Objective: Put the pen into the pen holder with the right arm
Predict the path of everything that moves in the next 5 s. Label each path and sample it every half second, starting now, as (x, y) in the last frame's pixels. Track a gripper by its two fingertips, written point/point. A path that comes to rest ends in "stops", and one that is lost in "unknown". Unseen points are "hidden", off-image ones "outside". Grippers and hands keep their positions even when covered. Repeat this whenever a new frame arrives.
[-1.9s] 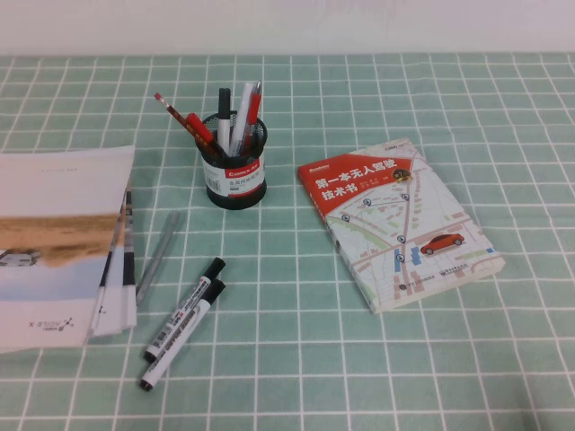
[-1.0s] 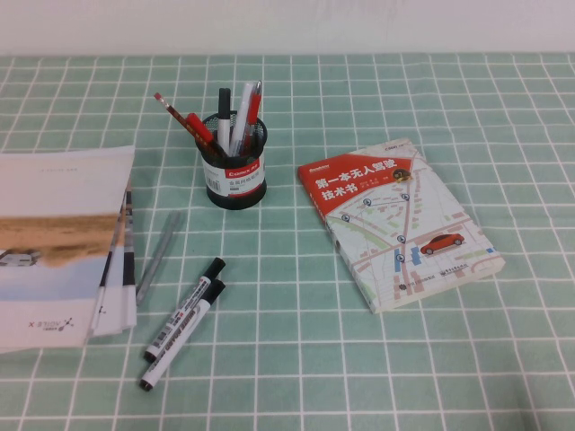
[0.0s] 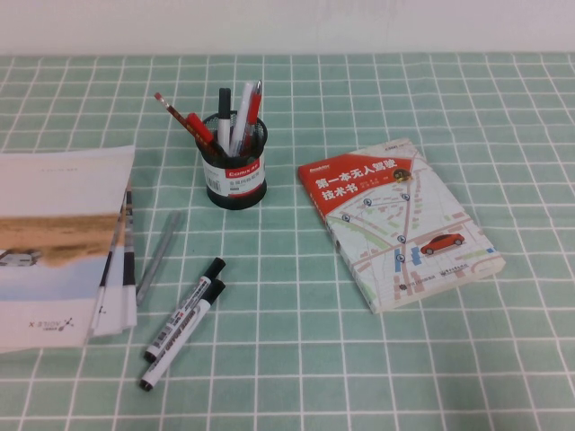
white marker with black cap: (182, 335) (182, 335) (182, 335) (182, 335) (182, 335) (182, 335) (181, 337) (188, 336) (227, 335) (250, 268) (250, 102)
robot's right gripper: outside outside (394, 293)/(394, 293) (215, 315)/(215, 315) (190, 323)/(219, 320) (189, 314)/(223, 313) (191, 317)/(225, 315) (184, 320)/(218, 319) (212, 337)/(226, 335) (254, 242)/(265, 240) (246, 91)/(256, 88)

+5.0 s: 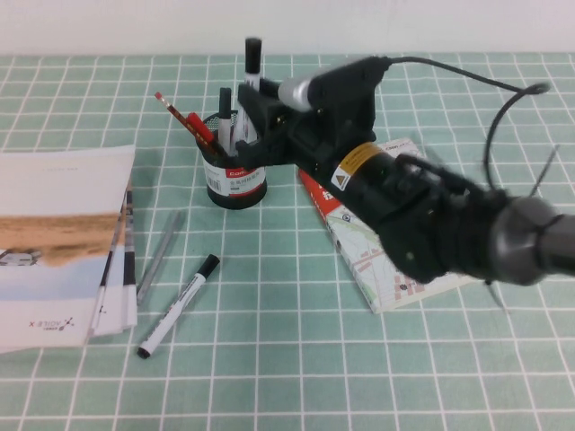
white marker with black cap: (250, 102) (239, 108) (230, 128) (229, 145) stops
robot's right gripper: (246, 91)/(256, 88) (223, 75)/(233, 71) (229, 106)/(240, 101) (227, 112)/(252, 102) (354, 143)/(354, 143) (493, 296)/(493, 296) outside outside outside stops

